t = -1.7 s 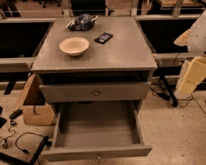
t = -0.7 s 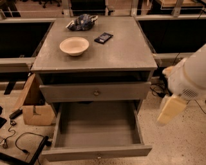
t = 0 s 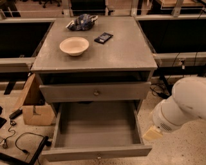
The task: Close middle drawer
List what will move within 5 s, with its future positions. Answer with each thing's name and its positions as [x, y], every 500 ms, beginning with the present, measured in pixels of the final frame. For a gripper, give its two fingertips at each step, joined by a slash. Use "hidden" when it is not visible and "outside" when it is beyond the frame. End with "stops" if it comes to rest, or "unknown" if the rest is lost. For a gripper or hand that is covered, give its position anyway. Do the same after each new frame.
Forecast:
robot gripper: [152, 113]/[144, 138] [150, 119]/[145, 133] [148, 124]/[145, 129] [141, 140]/[139, 143] outside outside outside outside outside [122, 159]/[120, 164] [119, 157]/[117, 162]

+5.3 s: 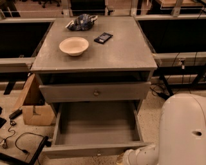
grey wooden drawer with knob: [97, 127] [97, 125] [97, 123] [97, 120] [97, 117] [97, 116] [97, 114] [97, 113] [97, 111] stops
robot gripper: [119, 157]/[117, 162] [116, 154]/[114, 159] [115, 152]/[112, 158] [111, 147]/[108, 154] [109, 145]/[106, 150] [108, 143]/[106, 148] [107, 141]/[105, 146] [105, 139]/[103, 143] [104, 137]/[102, 141] [103, 135]/[101, 139] [103, 135]/[101, 138]

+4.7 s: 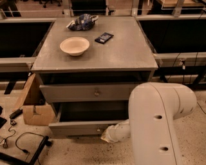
grey wooden drawer with knob: [97, 110] [97, 110] [97, 108] [97, 106] [97, 105] [97, 105] [97, 105] [97, 104] stops
robot gripper: [103, 135]/[101, 138] [103, 135]/[102, 138] [104, 132]/[102, 143] [105, 128]/[101, 150] [105, 128]/[102, 148] [104, 129]/[102, 141] [104, 130]/[102, 134] [105, 129]/[103, 132] [105, 128]/[104, 131] [105, 127]/[104, 130] [106, 126]/[104, 129]

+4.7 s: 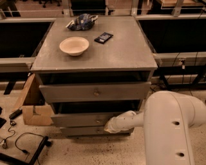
robot gripper: [106, 126]/[104, 130] [106, 125]/[104, 128] [106, 125]/[105, 127] [106, 124]/[105, 127] [106, 122]/[104, 132] [107, 119]/[105, 138] [107, 119]/[105, 135] [107, 124]/[106, 131] [108, 130]/[107, 133] [108, 131]/[107, 134] [109, 135]/[108, 137]

